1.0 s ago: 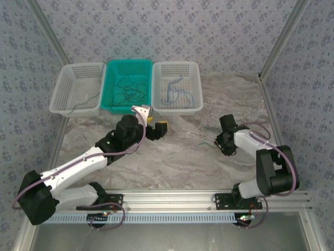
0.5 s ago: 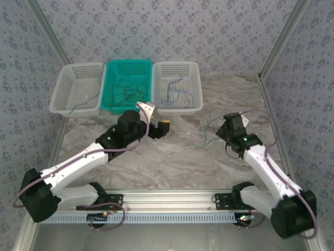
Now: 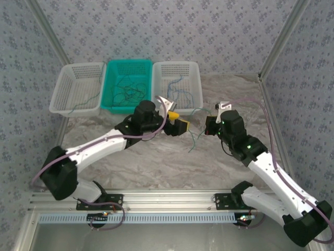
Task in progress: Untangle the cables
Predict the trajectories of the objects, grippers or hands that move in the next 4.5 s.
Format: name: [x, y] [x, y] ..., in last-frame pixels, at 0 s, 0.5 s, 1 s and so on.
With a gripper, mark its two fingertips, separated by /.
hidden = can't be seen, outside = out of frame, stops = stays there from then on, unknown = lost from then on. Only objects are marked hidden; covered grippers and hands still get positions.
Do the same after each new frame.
thin green cable: [196, 128] [197, 117] [174, 109] hidden hidden [83, 85] [83, 86] stops
robot's left gripper: [179, 116]/[189, 123] [189, 128]/[190, 128] [147, 101]/[147, 101] [112, 87]/[112, 87] [58, 80]/[58, 80] [54, 87]/[62, 78] [95, 95]/[106, 90] [97, 126]/[115, 125] [93, 127]/[111, 124] [95, 121]/[113, 119]
robot's right gripper: [209, 117]/[209, 117] [210, 114]/[210, 114] [198, 119]/[198, 119] [185, 121]/[198, 115] [197, 119]/[213, 117] [203, 119]/[219, 119] [228, 116]/[246, 125] [234, 123]/[252, 130] [228, 120]/[246, 124] [224, 119]/[242, 121]

